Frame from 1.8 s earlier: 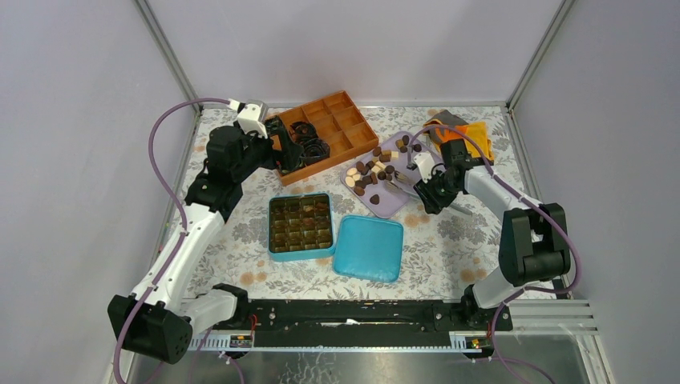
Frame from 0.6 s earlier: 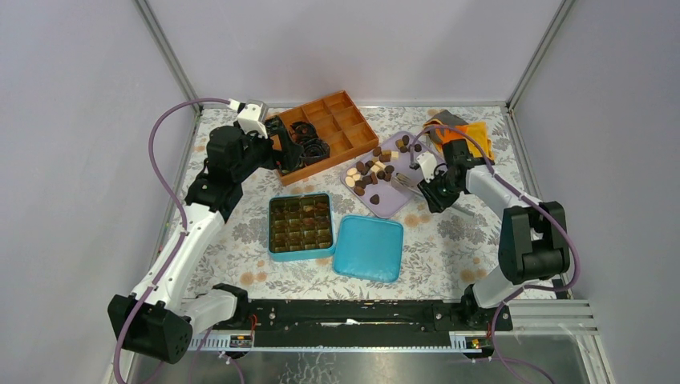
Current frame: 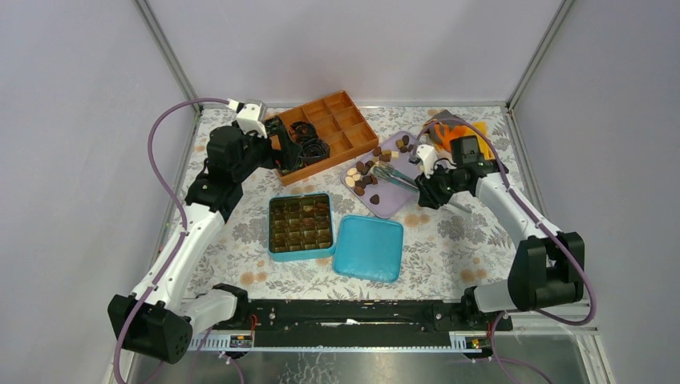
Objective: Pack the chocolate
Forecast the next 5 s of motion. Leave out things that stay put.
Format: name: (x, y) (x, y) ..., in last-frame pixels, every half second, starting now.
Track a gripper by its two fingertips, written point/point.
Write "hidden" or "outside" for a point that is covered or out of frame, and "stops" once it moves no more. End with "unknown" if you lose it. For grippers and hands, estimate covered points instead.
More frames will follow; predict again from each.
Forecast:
metal tongs: (421, 190) (350, 200) (337, 210) (335, 211) (336, 211) (344, 204) (344, 205) (344, 205) (344, 206) (339, 209) (336, 213)
white chocolate square: (377, 170) (296, 202) (288, 211) (289, 212) (289, 212) (294, 203) (294, 204) (292, 205) (291, 204) (290, 207) (290, 210)
robot's left gripper: (271, 140)/(299, 145) (263, 142)/(292, 146) (262, 142)/(292, 145) (262, 142)/(292, 145) (262, 142)/(291, 145) (250, 181)/(267, 177) (263, 204)/(272, 201) (271, 207)/(271, 207) (265, 195)/(265, 195) stops
robot's right gripper: (419, 204)/(423, 197) (358, 212)/(358, 202) (342, 221)/(342, 213) (343, 221)/(344, 213) (343, 221)/(343, 213) (349, 216)/(350, 208) (351, 218)/(352, 209) (350, 218)/(351, 209) (350, 218)/(350, 210) (349, 216)/(350, 207) (345, 220)/(346, 211)

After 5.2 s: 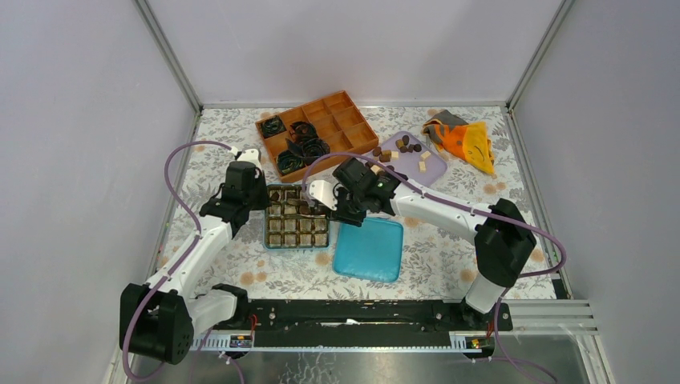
metal tongs: (335, 214) (337, 212) (387, 182) (418, 176) (429, 186) (428, 193) (428, 194) (426, 193) stops
robot's right gripper: (345, 222)/(346, 209) (346, 220)/(347, 210) (386, 182)/(389, 175) (416, 189)/(421, 183) (427, 199)/(432, 194) (429, 207)/(435, 200) (428, 209)/(435, 202) (425, 208)/(432, 202) stops

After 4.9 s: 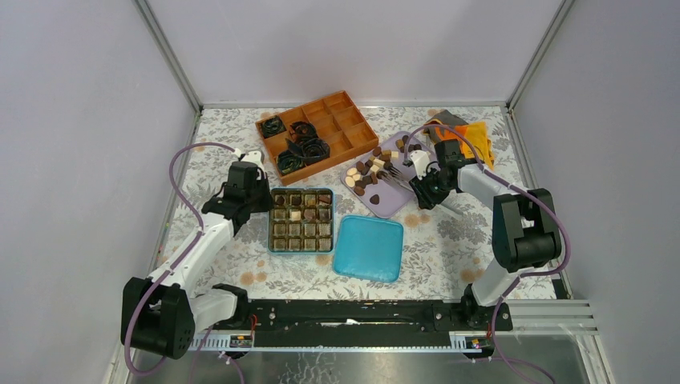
metal tongs: (422, 192) (422, 192) (423, 192) (421, 189) (412, 190) (353, 212) (329, 214) stops
dark chocolate piece: (388, 168) (388, 168) (388, 168) (381, 167) (363, 175) (302, 214) hidden hidden hidden hidden hidden
robot's right gripper: (421, 206)/(427, 200) (421, 206)/(427, 201) (421, 206)/(426, 200) (418, 202)/(423, 196) (412, 201)/(415, 194) (359, 219)/(358, 209) (336, 218)/(335, 209) stops

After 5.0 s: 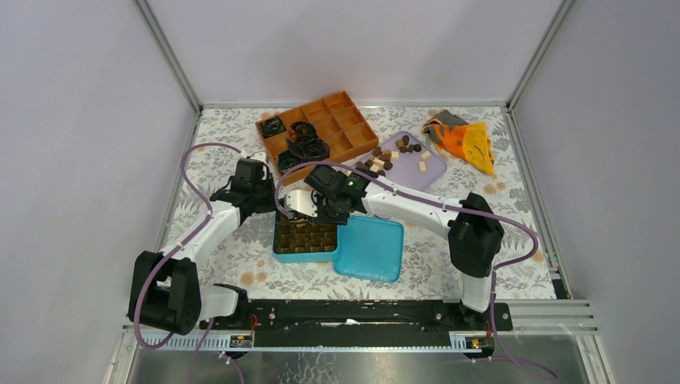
metal tongs: (327, 215) (327, 216) (327, 214) (328, 214) (329, 213) (368, 185) (413, 187) stops
robot's left gripper: (275, 203)/(278, 203) (274, 202)/(278, 202) (272, 199)/(276, 199) (271, 196)/(275, 196) (267, 193)/(273, 192) (257, 180)/(284, 178) (267, 178)/(292, 178) (261, 174)/(288, 175) stops
robot's right gripper: (334, 221)/(333, 212) (334, 223)/(334, 214) (334, 221)/(333, 212) (333, 221)/(333, 212) (332, 222)/(332, 212) (361, 202)/(362, 192) (412, 202)/(418, 196) stops

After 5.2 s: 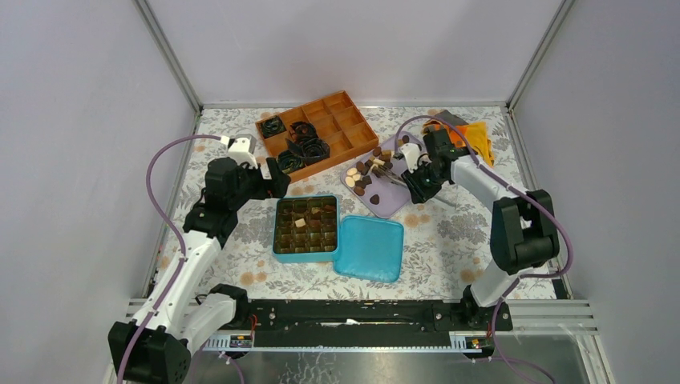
metal tongs: (414, 189) (413, 190) (385, 210) (375, 217) (371, 218) (371, 219) (372, 216) (390, 206) (422, 191) (430, 188) (430, 184)
brown chocolate piece: (377, 172) (366, 173) (329, 210) (323, 222) stops
robot's right gripper: (414, 201)/(418, 197) (411, 201)/(415, 195) (391, 224)/(391, 216) (383, 227)/(382, 219) (384, 226)/(383, 218) (384, 226)/(383, 218) (383, 226)/(382, 217) (391, 213)/(391, 205) (424, 208)/(428, 201) (429, 204)/(435, 198) (428, 199)/(434, 193)

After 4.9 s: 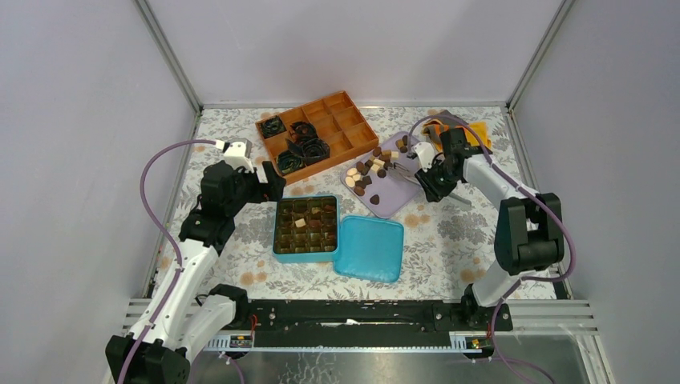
metal tongs: (430, 185) (426, 180) (424, 178) (424, 177) (424, 176) (426, 177) (425, 176) (424, 175) (425, 175) (418, 184) (392, 177)
teal compartment tin: (306, 228) (306, 228) (306, 228) (306, 228) (306, 228) (306, 228) (306, 228) (306, 228) (306, 228) (304, 227) (299, 216)
white chocolate square: (300, 223) (300, 223) (300, 223) (300, 223) (300, 223) (300, 223) (300, 223) (300, 223) (300, 223) (298, 221) (291, 209)
dark chocolate piece: (315, 211) (315, 211) (315, 211) (315, 211) (315, 211) (315, 211) (315, 211) (315, 211) (315, 211) (314, 210) (308, 196)
robot's left gripper: (256, 178)/(284, 178) (256, 178)/(284, 178) (256, 178)/(284, 178) (256, 178)/(284, 178) (256, 178)/(284, 178) (256, 178)/(284, 179) (266, 201)/(274, 200) (270, 206)/(277, 205) (279, 208)/(279, 208) (277, 204)/(277, 204) (268, 193)/(268, 193)
robot's right gripper: (429, 200)/(435, 194) (426, 196)/(432, 190) (423, 190)/(430, 184) (422, 190)/(428, 185) (424, 193)/(429, 188) (426, 193)/(432, 187) (424, 190)/(430, 184) (422, 189)/(428, 182) (421, 189)/(427, 182) (413, 200)/(418, 192) (393, 193)/(395, 183)

